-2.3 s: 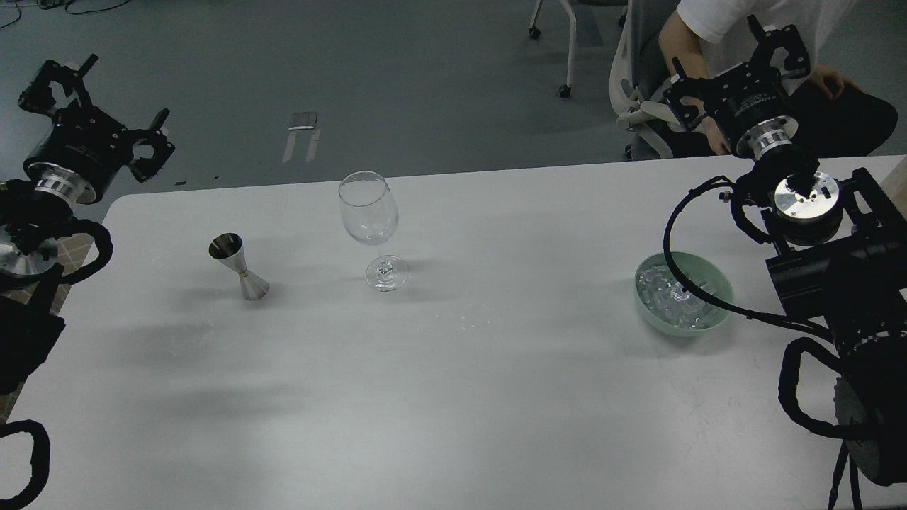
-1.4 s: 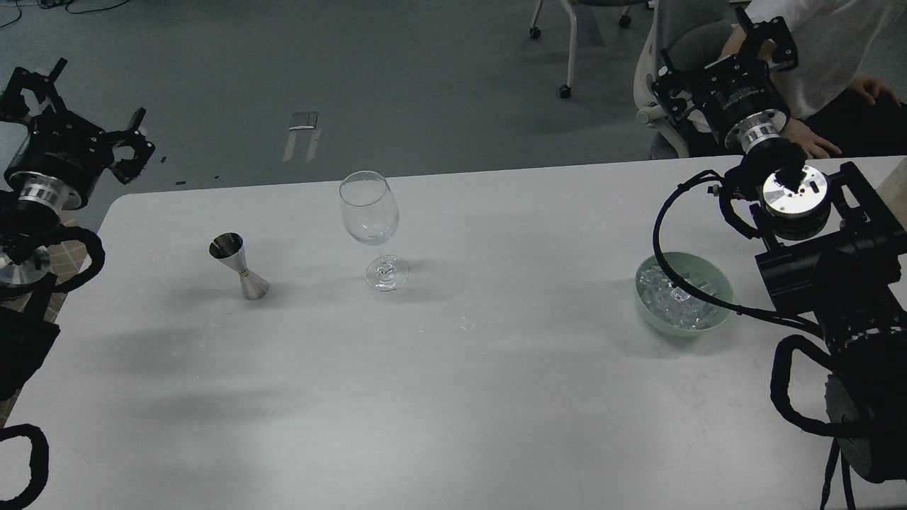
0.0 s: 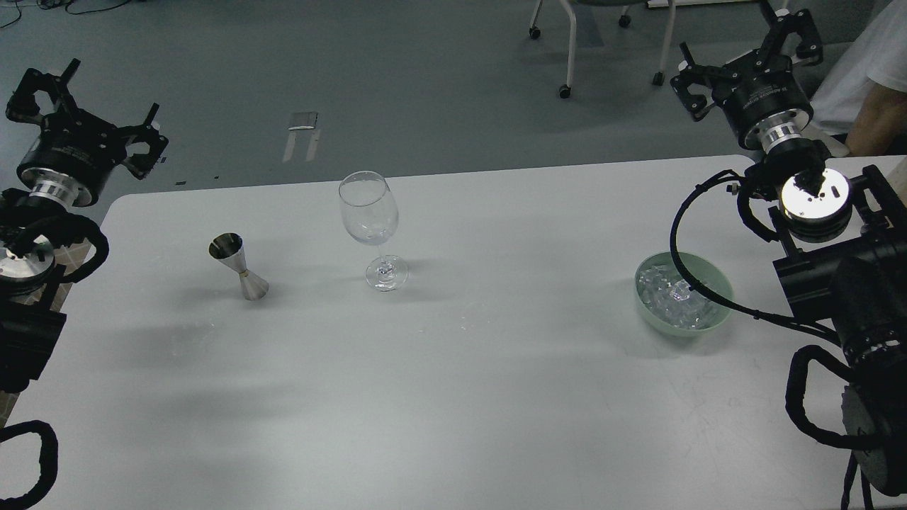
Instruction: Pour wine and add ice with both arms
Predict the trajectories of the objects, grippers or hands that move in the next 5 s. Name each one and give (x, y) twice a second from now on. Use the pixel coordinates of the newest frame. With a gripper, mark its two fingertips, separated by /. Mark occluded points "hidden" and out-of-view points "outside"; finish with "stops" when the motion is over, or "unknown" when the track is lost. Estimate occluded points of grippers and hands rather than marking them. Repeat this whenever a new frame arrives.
robot's left gripper: (78, 64)/(150, 103) (37, 75)/(124, 111) (30, 208)/(98, 226) (133, 287)/(186, 297) (195, 274)/(230, 282) (215, 275)/(248, 282) (219, 278)/(251, 284) (203, 281)/(247, 288) (208, 272)/(252, 280) (213, 270)/(257, 277) (221, 259)/(262, 266)
robot's right gripper: (758, 6)/(685, 46) (753, 22)/(682, 61) (764, 60)/(695, 94) (769, 80)/(701, 113) (771, 94)/(702, 126) (781, 92)/(711, 125) (785, 92)/(715, 125) (789, 98)/(719, 131) (795, 102)/(725, 135) (790, 105)/(721, 139) (792, 112)/(723, 145)

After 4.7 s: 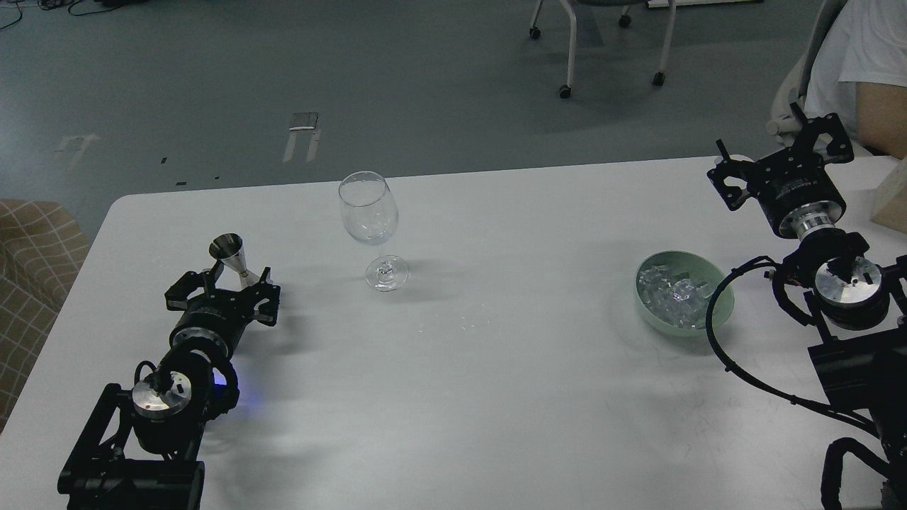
robot's left gripper: (221, 264)/(264, 271) (219, 259)/(260, 266) (221, 253)/(261, 260) (226, 252)/(257, 257) (226, 248)/(256, 253) (223, 246)/(253, 251) (226, 252)/(255, 256) (227, 251)/(255, 255) (229, 250)/(255, 254) stops

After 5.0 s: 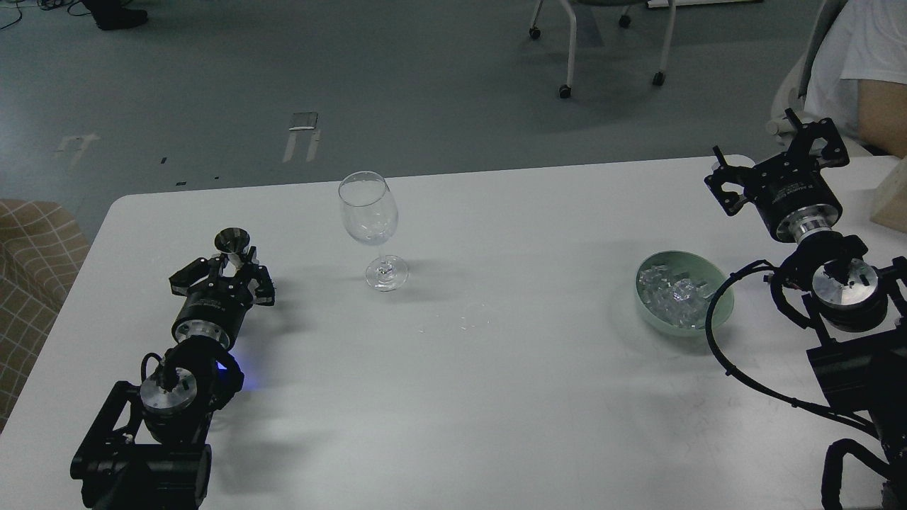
steel jigger: (237, 261) (237, 256) (238, 254) (237, 248) (230, 235) (221, 219) (211, 203) (233, 195) (261, 171) (290, 163) (313, 164)
robot's left gripper: (230, 246)/(251, 249) (228, 238)/(252, 241) (229, 237)/(253, 240) (232, 233)/(252, 235) (227, 225)/(242, 227) (230, 217)/(236, 218) (215, 193)/(215, 193) (239, 190)/(239, 190) (269, 166)/(269, 166) (299, 156)/(299, 156) (318, 159)/(318, 159)
robot's right gripper: (785, 116)/(718, 150) (786, 115)/(719, 149) (786, 114)/(719, 148) (788, 114)/(721, 148) (789, 114)/(722, 149) (795, 113)/(727, 148) (794, 114)/(726, 149) (797, 117)/(729, 152) (800, 119)/(732, 153) (814, 115)/(744, 150) (817, 121)/(748, 156)

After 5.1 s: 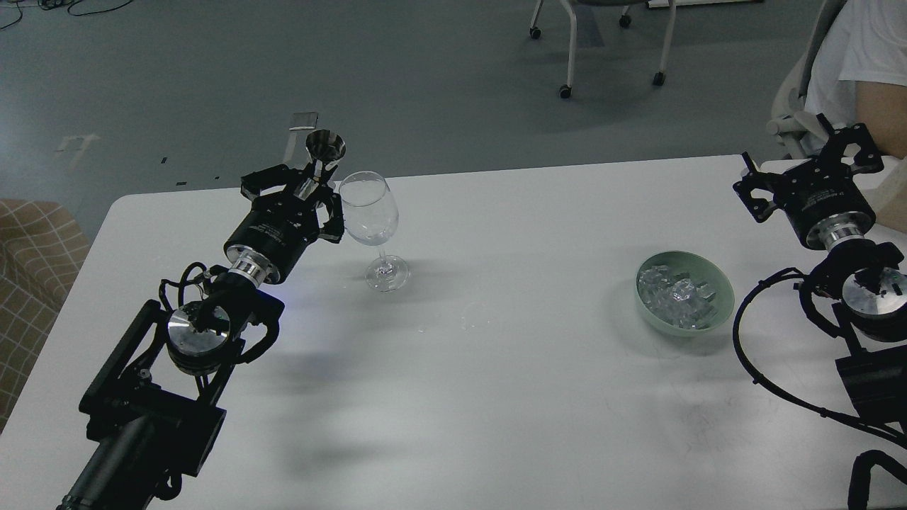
steel jigger: (317, 164) (312, 167) (311, 160) (318, 163) (319, 162) (308, 156) (308, 155) (316, 155) (325, 151) (328, 141) (330, 140)
robot's left gripper: (328, 164)/(328, 164) (319, 165)/(319, 165) (317, 154)/(317, 154) (319, 156)/(319, 156) (326, 153)/(326, 153) (311, 151)/(311, 151) (312, 146)/(312, 146) (312, 147)/(312, 147) (327, 141)/(327, 141) (323, 130)/(323, 130) (326, 126)/(326, 126)
robot's right gripper: (817, 121)/(748, 156) (817, 122)/(748, 157) (817, 122)/(748, 156) (818, 123)/(749, 158) (822, 128)/(753, 162) (822, 126)/(753, 161) (825, 127)/(755, 161) (828, 127)/(758, 161) (837, 132)/(766, 165) (846, 128)/(774, 161) (863, 124)/(788, 157)

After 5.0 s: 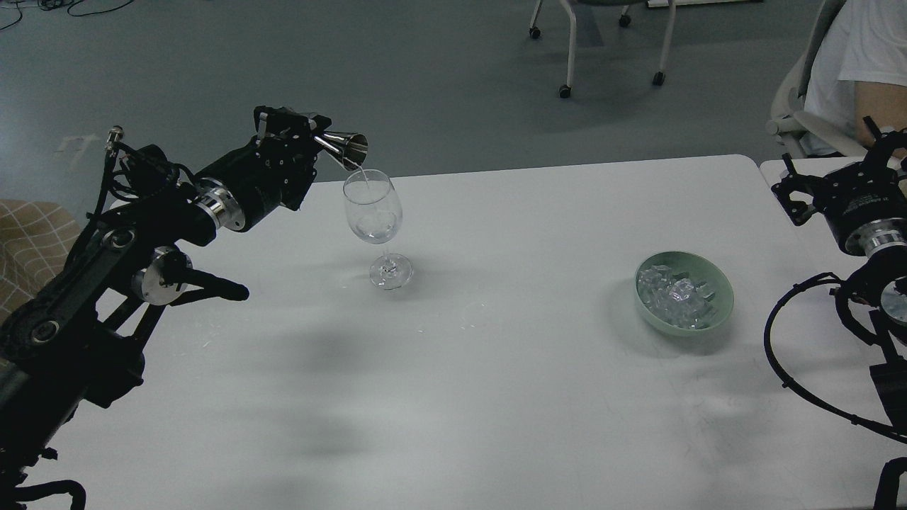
steel jigger: (330, 140) (332, 132) (336, 125) (328, 117) (324, 108) (250, 63) (204, 137) (185, 210) (180, 260) (184, 275) (187, 271)
robot's left gripper: (326, 125)/(326, 125) (337, 101)/(337, 101) (341, 113)/(341, 113) (331, 105)/(331, 105) (336, 97)/(336, 97) (251, 50)/(251, 50) (170, 144)/(170, 144) (175, 232)/(175, 232) (183, 255)/(183, 255) (188, 271)/(188, 271) (187, 267)/(197, 269)
robot's right gripper: (864, 123)/(789, 157) (865, 128)/(790, 161) (864, 126)/(789, 160) (871, 125)/(795, 159) (879, 126)/(803, 160) (876, 132)/(800, 166) (871, 134)/(797, 168) (866, 133)/(792, 167) (870, 134)/(798, 171) (878, 146)/(806, 184) (884, 146)/(812, 184)

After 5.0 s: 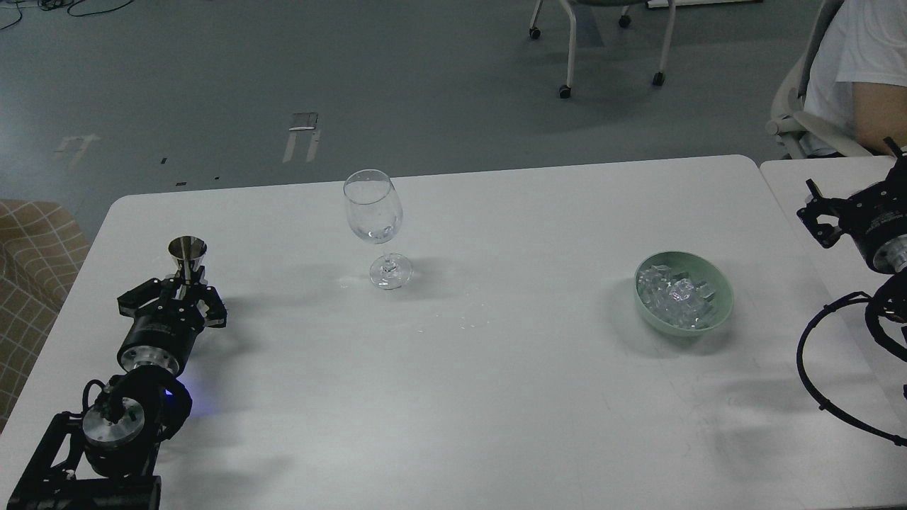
steel jigger: (187, 271) (186, 271) (183, 285) (177, 286) stops
robot's left gripper: (187, 267)/(197, 268) (180, 264)/(200, 267) (174, 270)/(203, 274) (155, 275)/(212, 282) (109, 242)/(172, 249) (85, 173)/(161, 189) (45, 42)/(135, 87) (21, 1)/(111, 49) outside/(129, 41) (81, 49)/(154, 101) (105, 59)/(175, 109)
robot's right gripper: (884, 146)/(812, 183) (885, 141)/(813, 179) (886, 139)/(814, 177) (890, 139)/(817, 178) (891, 134)/(818, 173) (895, 125)/(820, 165) (890, 111)/(814, 154) (879, 109)/(803, 152) (904, 81)/(823, 129) (836, 29)/(785, 95) (740, 62)/(771, 94)

